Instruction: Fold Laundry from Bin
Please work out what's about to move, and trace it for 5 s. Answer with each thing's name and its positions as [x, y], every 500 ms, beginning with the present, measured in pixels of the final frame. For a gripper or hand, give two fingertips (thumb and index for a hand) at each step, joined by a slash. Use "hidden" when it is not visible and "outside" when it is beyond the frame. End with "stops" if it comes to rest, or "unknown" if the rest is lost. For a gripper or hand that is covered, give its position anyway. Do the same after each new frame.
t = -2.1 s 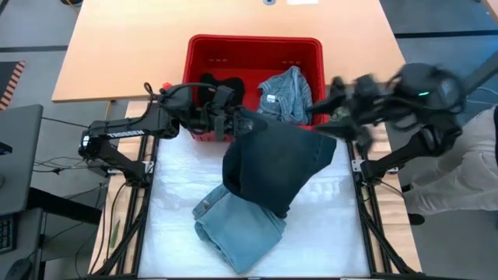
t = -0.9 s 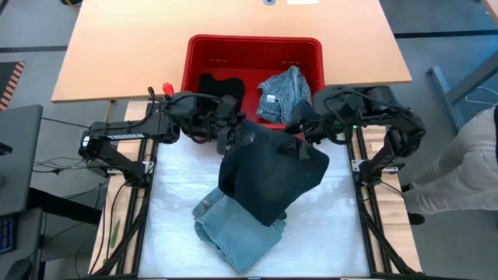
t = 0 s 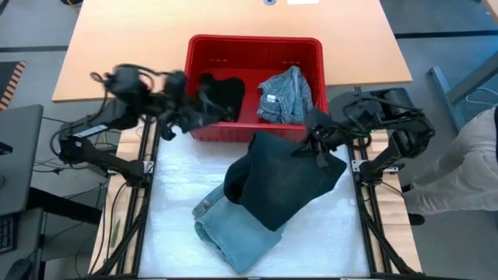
dark folded jeans: [280, 177] [274, 184] [268, 191] [268, 191] [270, 182] [269, 176] [271, 166] [279, 146] [275, 174] [285, 146] [281, 182]
robot's left gripper: [227, 116]/[220, 122] [260, 147]/[256, 162] [270, 151]/[266, 169] [261, 157]/[259, 168] [264, 152]/[264, 153] [262, 143]/[262, 144] [263, 137]/[263, 139] [263, 114]/[263, 115] [253, 158]/[252, 160] [273, 87]/[273, 88] [264, 204]/[263, 205]
robot's right gripper: [295, 156]/[295, 154] [284, 163]/[284, 162] [277, 167]/[277, 165] [273, 168]/[273, 165] [291, 156]/[289, 144] [303, 146]/[301, 133] [290, 150]/[290, 148] [292, 118]/[292, 115] [317, 152]/[315, 150] [311, 93]/[310, 91] [315, 199]/[314, 197]

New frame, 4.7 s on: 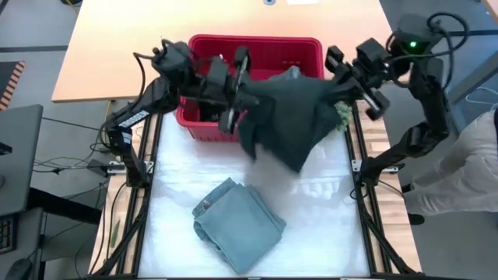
dark folded jeans: [288, 118] [276, 224] [271, 222] [272, 219] [279, 219] [282, 219] [280, 218] stops
robot's left gripper: [272, 97]/[272, 98] [262, 246]/[261, 247] [265, 213]/[265, 213] [269, 189]/[269, 192] [263, 175]/[260, 182] [278, 210]/[276, 216] [267, 211]/[267, 216] [264, 208]/[265, 214] stops
robot's right gripper: [325, 96]/[324, 94] [304, 242]/[302, 240] [293, 229]/[293, 228] [302, 216]/[303, 215] [301, 214]/[302, 214] [305, 211]/[306, 210] [308, 208]/[311, 207] [324, 197]/[326, 195] [304, 188]/[307, 184] [285, 194]/[290, 181] [280, 202]/[285, 189]

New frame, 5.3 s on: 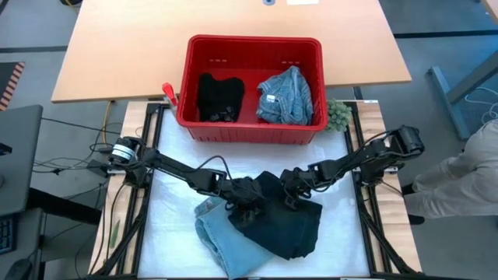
dark folded jeans: [276, 217] [287, 210] [276, 173] [251, 219] [235, 222] [229, 222] [231, 227] [229, 237] [237, 232] [245, 227] [240, 194]
light blue folded jeans: [239, 229] [239, 229] [239, 229] [239, 229] [239, 229] [239, 229] [239, 229] [240, 227] [241, 223] [243, 218] [237, 190]
robot's left gripper: [262, 206]/[263, 212] [254, 173]/[255, 179] [232, 166]/[231, 170] [178, 138]/[173, 144] [194, 176]/[186, 181] [210, 232]/[201, 238] [195, 212]/[186, 219] [194, 210]/[184, 218] [232, 240]/[226, 246] [231, 234]/[230, 239] [226, 199]/[226, 201]
robot's right gripper: [286, 200]/[287, 195] [301, 187]/[302, 186] [297, 175]/[296, 174] [271, 205]/[270, 205] [239, 218]/[240, 219] [245, 217]/[247, 217] [245, 213]/[245, 213] [249, 238]/[250, 237] [251, 207]/[252, 207] [258, 197]/[259, 197] [254, 170]/[256, 171]

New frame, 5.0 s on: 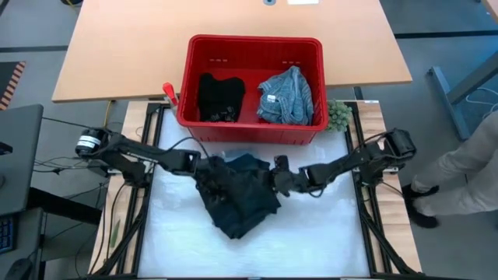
dark folded jeans: [240, 194] [232, 191] [231, 191] [231, 189] [233, 185] stops
light blue folded jeans: [237, 190] [232, 184] [232, 184] [231, 183] stops
black teleoperation handle: hidden hidden hidden hidden hidden hidden hidden [344, 277] [337, 262] [321, 257] [307, 264]
robot's left gripper: [226, 199]/[226, 201] [216, 184]/[215, 184] [223, 206]/[222, 207] [220, 218]/[220, 219] [211, 208]/[212, 209] [217, 180]/[217, 181] [218, 165]/[218, 166] [219, 148]/[219, 149] [224, 150]/[224, 151] [224, 148]/[225, 149] [222, 156]/[223, 157]
robot's right gripper: [254, 170]/[256, 171] [262, 166]/[268, 161] [244, 165]/[244, 164] [236, 167]/[236, 166] [247, 161]/[247, 161] [245, 163]/[245, 162] [248, 185]/[249, 185] [271, 115]/[272, 115] [288, 82]/[295, 80] [289, 92]/[299, 87] [287, 107]/[293, 103]

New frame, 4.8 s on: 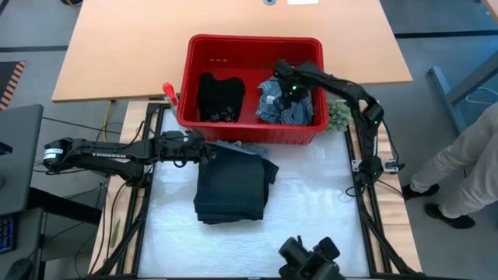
blue striped shirt: [286, 100] [282, 99] [277, 98] [278, 100] [278, 100] [278, 100] [277, 94] [303, 100] [373, 136] [412, 163] [326, 170]
black teleoperation handle: [310, 261] [305, 267] hidden hidden [305, 255] [312, 235] [318, 241] [327, 252] hidden hidden hidden
human hand: outside outside outside outside outside [297, 251]/[307, 240] [304, 258]/[313, 249] [309, 271]/[319, 263] outside outside outside
robot's left gripper: [223, 153]/[223, 153] [222, 160]/[222, 161] [226, 159]/[226, 159] [226, 160]/[226, 160] [225, 172]/[225, 173] [222, 154]/[222, 155] [221, 146]/[221, 147] [221, 149]/[222, 150] [222, 149]/[222, 150] [230, 158]/[231, 159] [275, 202]/[275, 204]
robot's right gripper: [288, 106]/[297, 100] [283, 82]/[284, 81] [358, 47]/[358, 47] [308, 96]/[310, 93] [275, 88]/[280, 83] [276, 86]/[284, 81] [275, 80]/[275, 79] [290, 17]/[290, 17] [492, 51]/[492, 50] outside [346, 136]/[345, 136]

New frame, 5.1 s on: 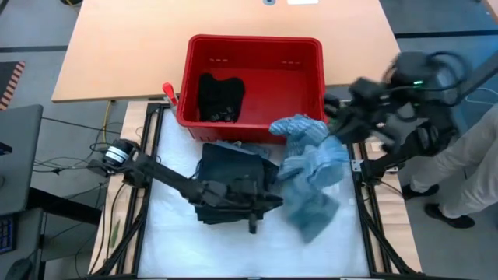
blue striped shirt: [309, 171] [292, 187] [288, 181] [286, 185] [284, 184] [284, 184] [283, 185] [279, 185] [275, 186] [276, 187] [280, 188]
robot's left gripper: [283, 200]/[283, 203] [278, 201]/[276, 213] [284, 203]/[281, 212] [282, 169]/[278, 175] [275, 158]/[271, 165] [271, 154]/[268, 159] [265, 156]/[265, 156] [246, 161]/[246, 161] [220, 167]/[220, 167] [208, 172]/[208, 172] [207, 176]/[207, 176]
robot's right gripper: [332, 147]/[332, 147] [287, 141]/[287, 141] [273, 121]/[273, 121] [256, 138]/[256, 138] [252, 140]/[252, 139] [252, 140]/[252, 140] [265, 141]/[265, 139] [314, 168]/[315, 166] [314, 225]/[314, 222] [289, 225]/[295, 213] [276, 215]/[278, 209]

